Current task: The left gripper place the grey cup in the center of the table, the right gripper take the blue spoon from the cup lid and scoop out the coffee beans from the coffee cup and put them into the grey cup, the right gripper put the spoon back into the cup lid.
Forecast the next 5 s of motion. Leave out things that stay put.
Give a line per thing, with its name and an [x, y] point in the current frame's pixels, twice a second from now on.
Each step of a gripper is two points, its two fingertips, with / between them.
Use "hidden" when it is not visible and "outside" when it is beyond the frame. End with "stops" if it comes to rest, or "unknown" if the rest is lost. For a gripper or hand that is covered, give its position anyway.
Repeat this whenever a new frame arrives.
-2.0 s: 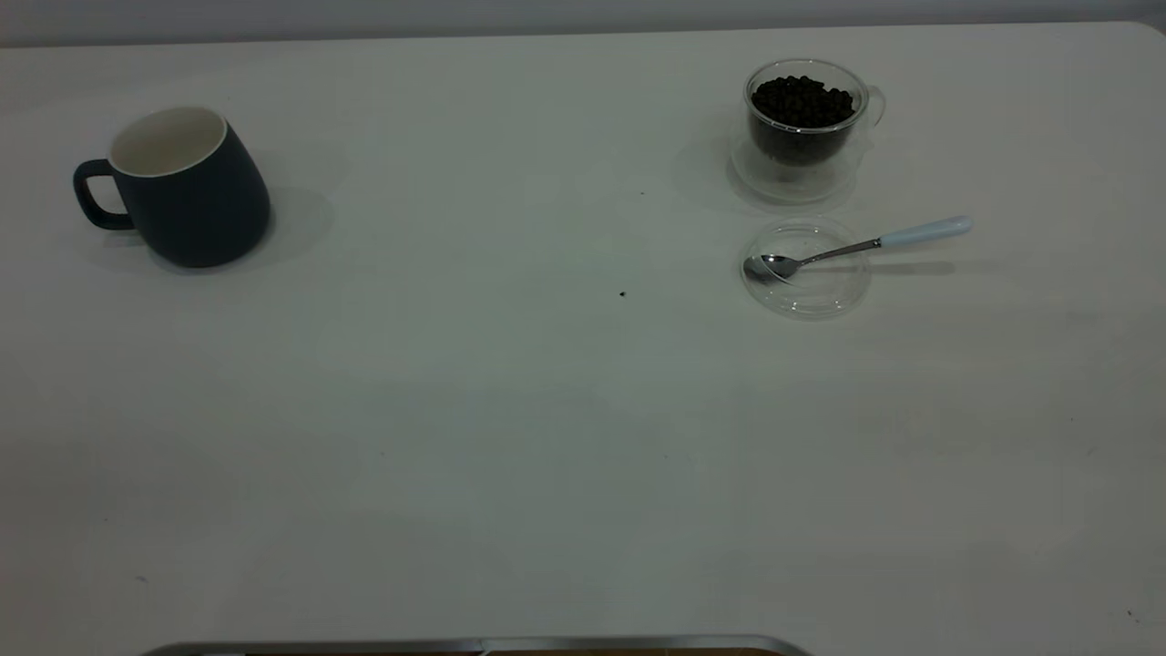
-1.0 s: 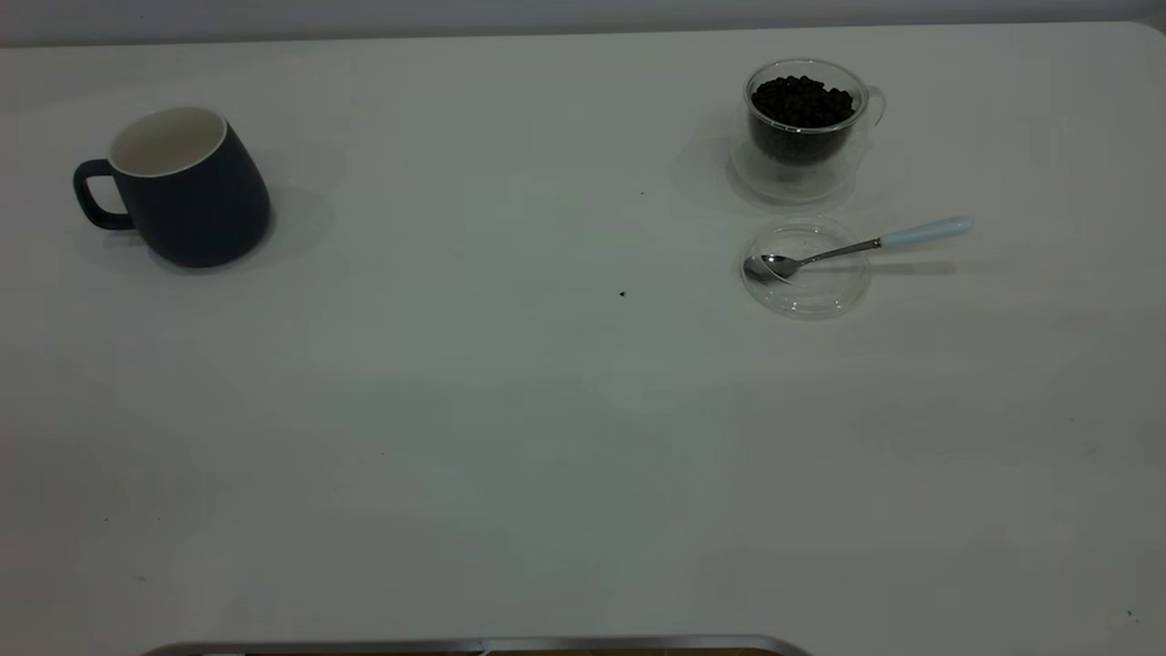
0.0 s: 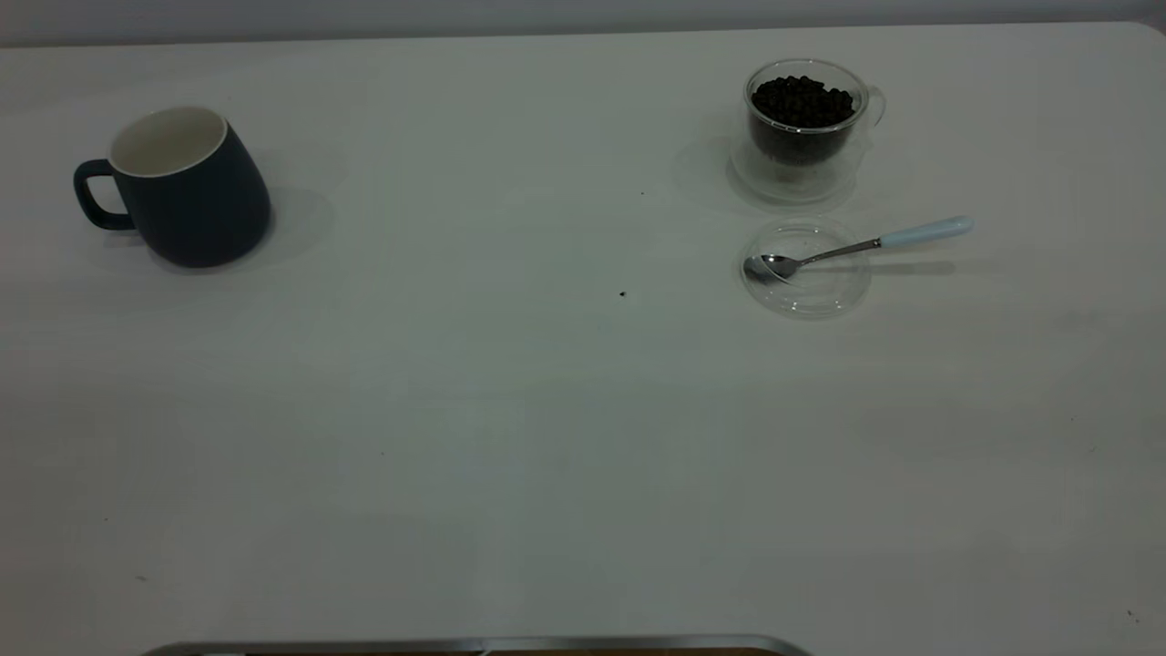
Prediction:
dark grey mug: [182, 186] [182, 186] [182, 186] [182, 186] [182, 186] [183, 185] [213, 173] [301, 146] [364, 147] [427, 147] [465, 148]
robot's left gripper: outside outside outside outside outside/[50, 161] [55, 148]/[93, 195] [120, 162]/[145, 215] [226, 143]/[240, 201] [277, 142]/[286, 202] [345, 169]/[348, 230] [399, 193]/[398, 251]

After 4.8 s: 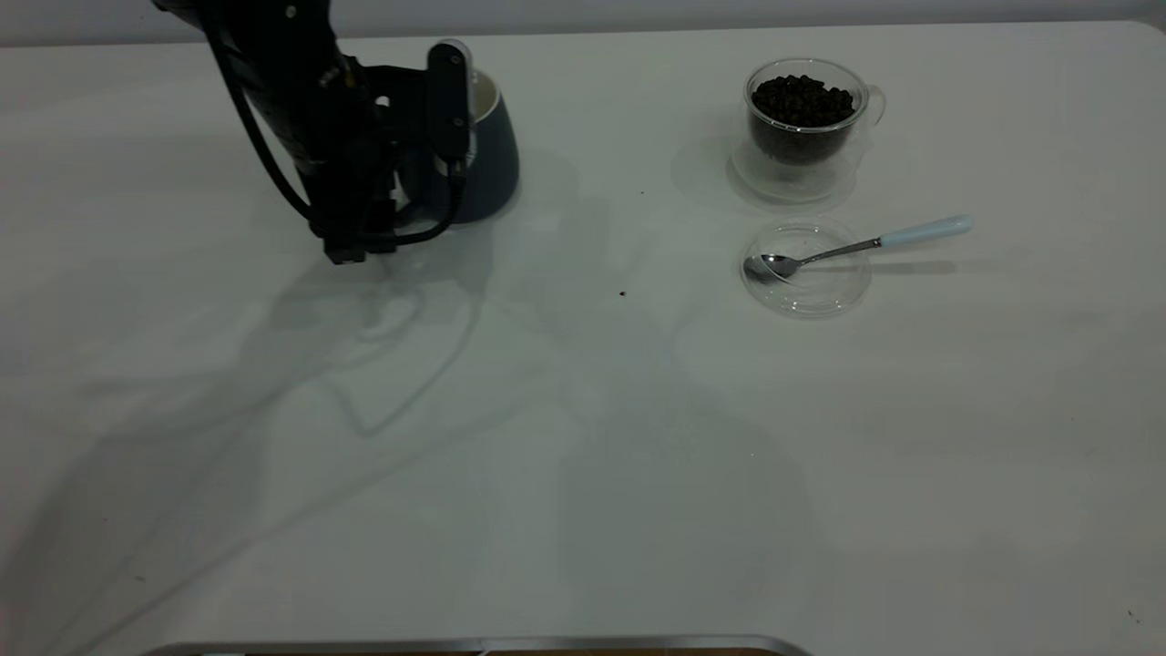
dark grey mug: [459, 148] [470, 149] [479, 149] [479, 149] [479, 149] [509, 154] [521, 158] stops
robot's left gripper: [382, 186]/[382, 248] [418, 203]/[416, 258] [396, 186]/[393, 242] [292, 48]/[308, 105] [353, 49]/[392, 80] [420, 62]/[465, 80] [425, 77]/[470, 96] outside outside outside outside

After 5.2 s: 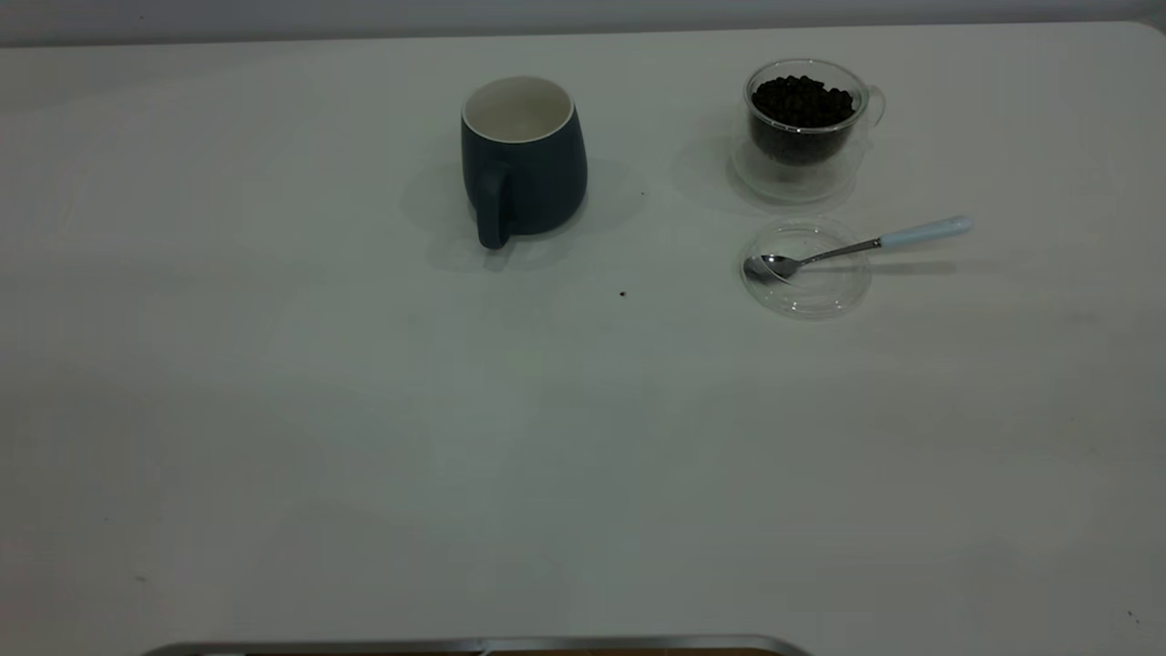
robot's right gripper: outside outside outside outside outside [1164, 42]/outside [1017, 131]/[1092, 146] [1018, 169]/[1076, 191] [942, 186]/[985, 212] [922, 204]/[962, 231] [941, 185]/[981, 209]

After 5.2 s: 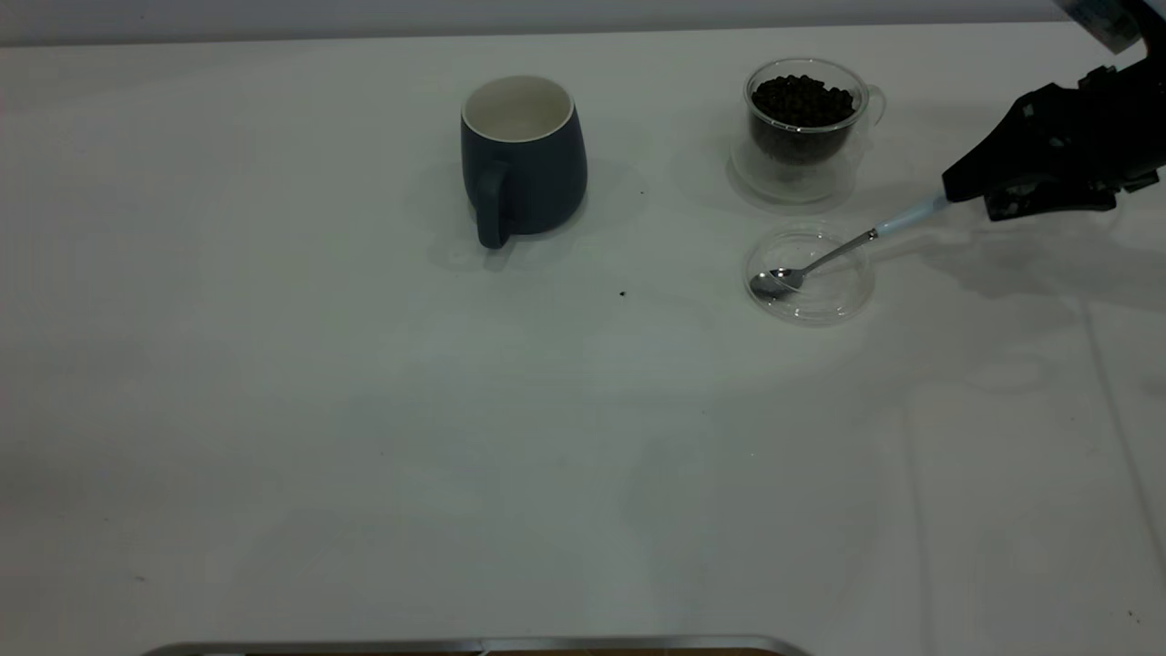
blue-handled spoon: [853, 244] [853, 244] [853, 244] [849, 245] [846, 246] [828, 246] [838, 222] [856, 122] [894, 38] [916, 49] [904, 64]
clear cup lid: [809, 275] [809, 275] [809, 275] [806, 277] [802, 278] [784, 279] [771, 273] stops
robot's right gripper: [951, 188]/[990, 208] [942, 189]/[977, 209] [929, 174]/[961, 196] [905, 179]/[937, 199] [882, 201]/[914, 219] [892, 218]/[908, 226] [892, 209]/[896, 212] [934, 78]/[939, 81] outside/[998, 2] [981, 43]/[988, 51] [963, 50]/[970, 59]

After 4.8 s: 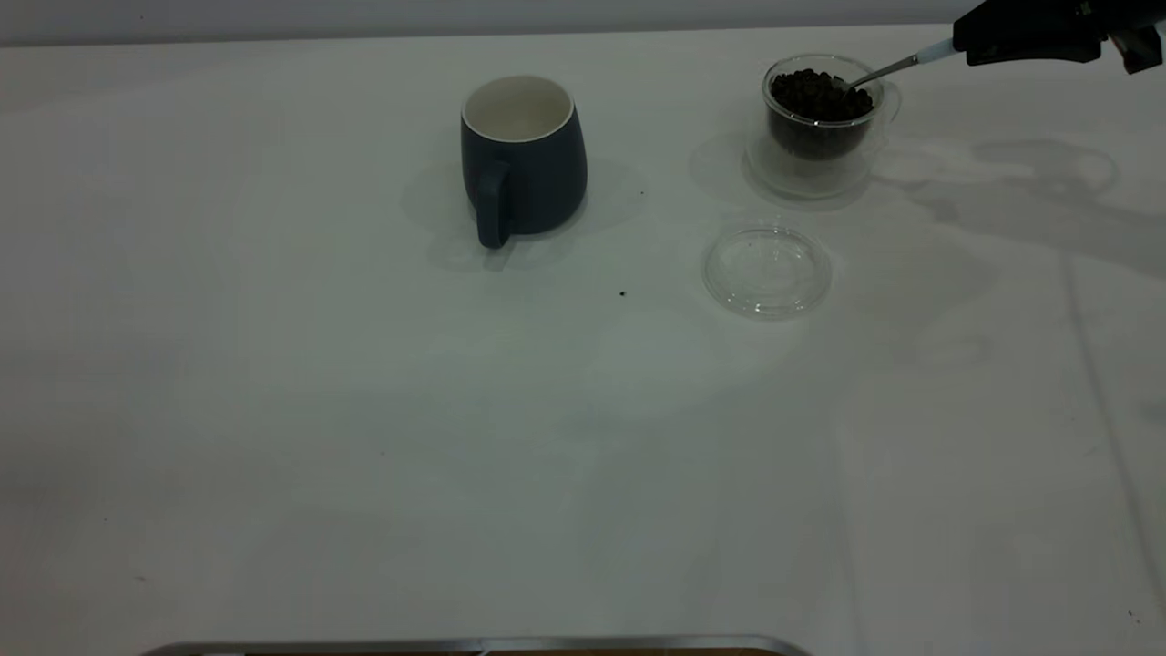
blue-handled spoon: [904, 64] [905, 64] [906, 64] [922, 55] [911, 46] [918, 69] [909, 84] [897, 92] [893, 83] [910, 71] [911, 49]
robot's right gripper: [962, 44]/[969, 52] [962, 56]/[969, 66] [973, 41]/[979, 52] [989, 38]/[994, 51] [982, 30]/[985, 44] [986, 51]/[990, 65] [973, 71]/[977, 84] [960, 83]/[963, 97] [956, 72]/[958, 86] [975, 62]/[976, 77] [976, 42]/[976, 58]

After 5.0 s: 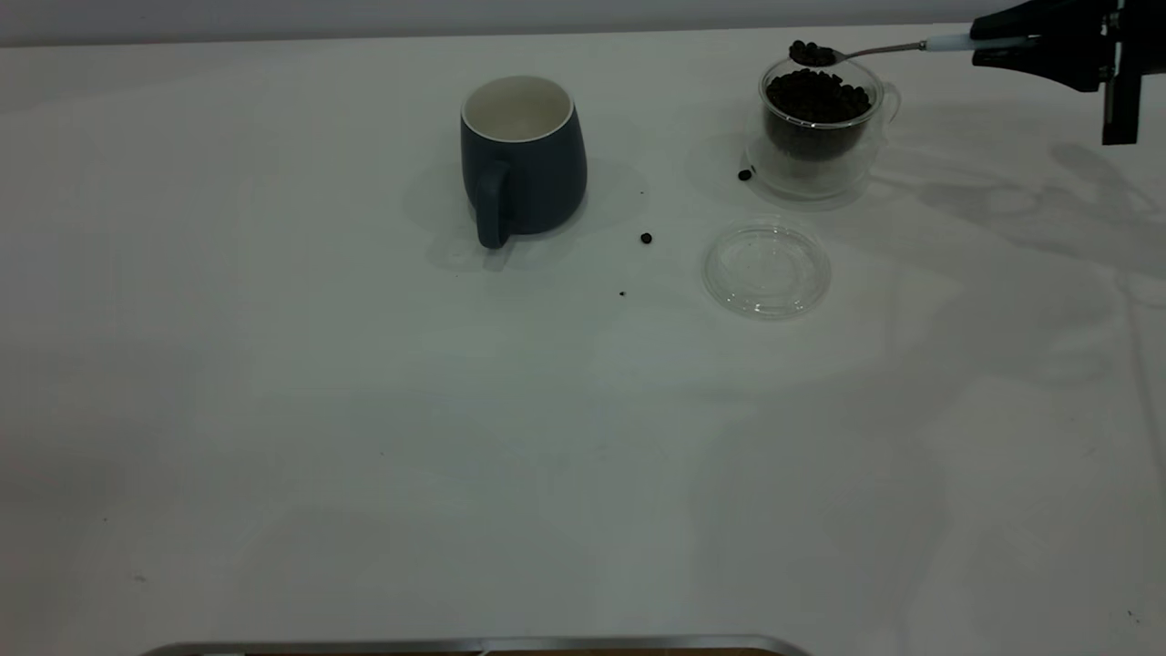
blue-handled spoon: [911, 47] [792, 44] [630, 38] [621, 62] [611, 85] [604, 95] [607, 53] [641, 33] [812, 55] [831, 194] [851, 231]
robot's right gripper: [972, 42]/[973, 57] [857, 33]/[859, 49] [693, 30]/[697, 46] [658, 70]/[663, 84] [657, 73]/[663, 84] [657, 92]/[664, 100] [663, 54]/[670, 60] outside [901, 39]/[905, 53] [895, 190]/[899, 203] [915, 232]/[919, 245]

